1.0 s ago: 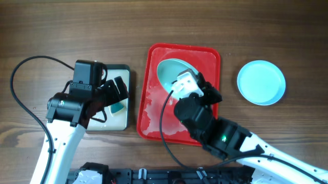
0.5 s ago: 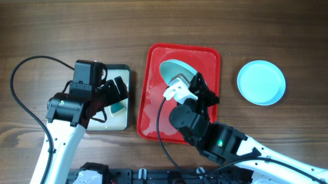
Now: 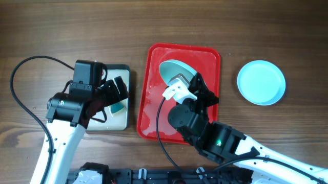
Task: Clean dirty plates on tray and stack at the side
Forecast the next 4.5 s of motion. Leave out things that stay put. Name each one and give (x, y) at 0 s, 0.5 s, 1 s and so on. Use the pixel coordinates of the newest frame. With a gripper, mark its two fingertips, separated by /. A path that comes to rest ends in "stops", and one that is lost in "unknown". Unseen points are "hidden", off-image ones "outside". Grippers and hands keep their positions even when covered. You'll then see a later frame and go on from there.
light blue plate: (182, 79) (189, 81) (246, 73) (261, 75) (261, 80) stops
robot's left gripper: (99, 97)/(124, 87) (99, 97)/(124, 87) (99, 97)/(125, 87) (99, 97)/(125, 87) (99, 97)/(125, 87) (99, 97)/(125, 87) (99, 97)/(125, 87) (91, 101)/(117, 91) (75, 97)/(97, 91) (89, 99)/(110, 95)
robot's right gripper: (198, 74)/(198, 74) (211, 70)/(211, 70) (278, 79)/(278, 79) (267, 79)/(274, 87) (230, 96)/(249, 93) (234, 100)/(262, 95) (227, 98)/(252, 91) stops

